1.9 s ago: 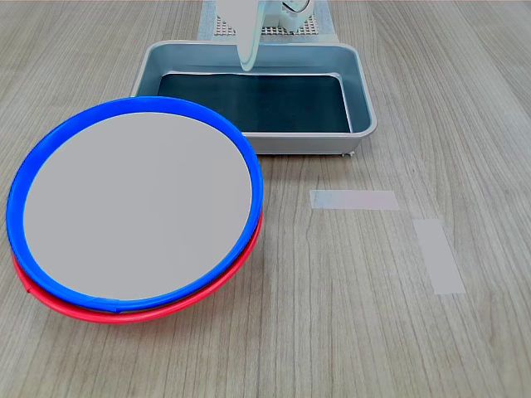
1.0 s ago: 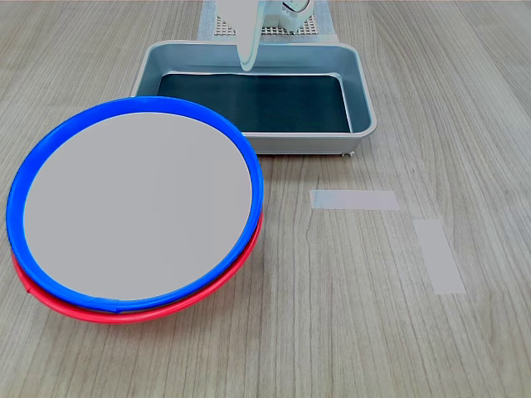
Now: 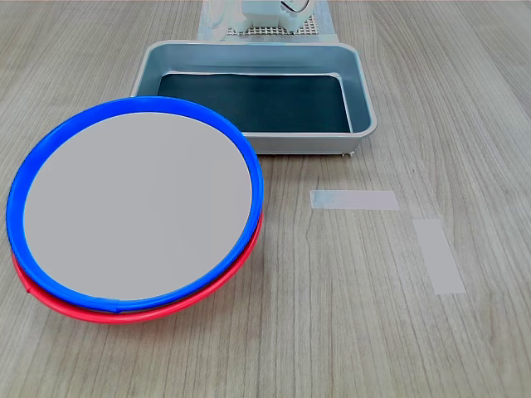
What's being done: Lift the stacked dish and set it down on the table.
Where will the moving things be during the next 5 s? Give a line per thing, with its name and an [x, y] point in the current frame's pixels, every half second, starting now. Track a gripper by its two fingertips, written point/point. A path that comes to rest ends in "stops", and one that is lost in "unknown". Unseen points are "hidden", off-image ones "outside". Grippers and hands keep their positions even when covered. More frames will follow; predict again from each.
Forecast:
white bowl with blue rim: [135, 205] [134, 201] [130, 180] [130, 188] [135, 208] [136, 209] [137, 214] [136, 233] [132, 222] stops
white bowl with red rim: [136, 224] [136, 225] [139, 229] [138, 233] [138, 236] [137, 229] [137, 230] [136, 233] stops
white robot gripper: [217, 34]/[221, 40] [165, 111]/[176, 102] [155, 106]/[167, 100] [151, 124]/[162, 118] [151, 144]/[162, 136] [147, 132]/[157, 127] [139, 126]/[148, 121] [126, 115]/[136, 113] [138, 81]/[144, 79] [158, 34]/[161, 34] [178, 119]/[169, 115]

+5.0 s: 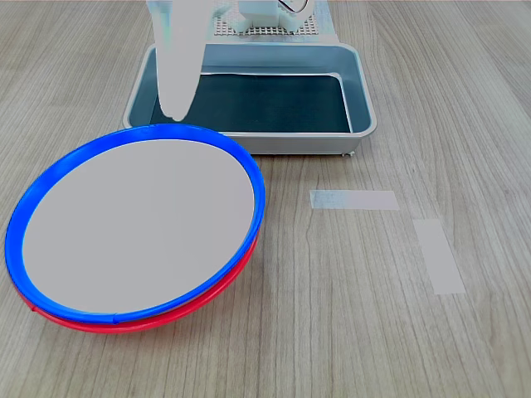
white bowl with blue rim: [135, 224] [134, 226] [131, 224] [131, 226] [125, 227] [109, 216] [206, 173] [303, 129] [392, 206] [393, 219] [379, 215]
white bowl with red rim: [133, 234] [132, 237] [129, 235] [129, 235] [127, 243] [127, 237] stops
white robot gripper: [178, 119]/[169, 115] [177, 141]/[169, 137] [169, 142]/[163, 137] [165, 133]/[160, 129] [154, 142]/[151, 138] [148, 153]/[149, 147] [211, 113]/[207, 112] [274, 74]/[265, 77] [342, 150]/[323, 144] [353, 161]/[332, 154] [321, 156]/[298, 153]

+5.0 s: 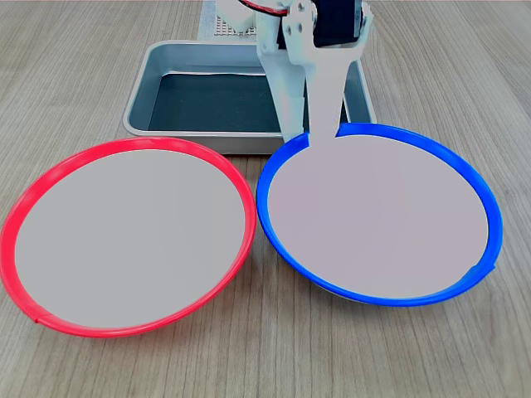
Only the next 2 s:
white robot gripper: [321, 156]/[298, 153] [277, 95]/[264, 93] [238, 33]/[240, 38] [248, 60]/[249, 67] [243, 63]/[245, 69]

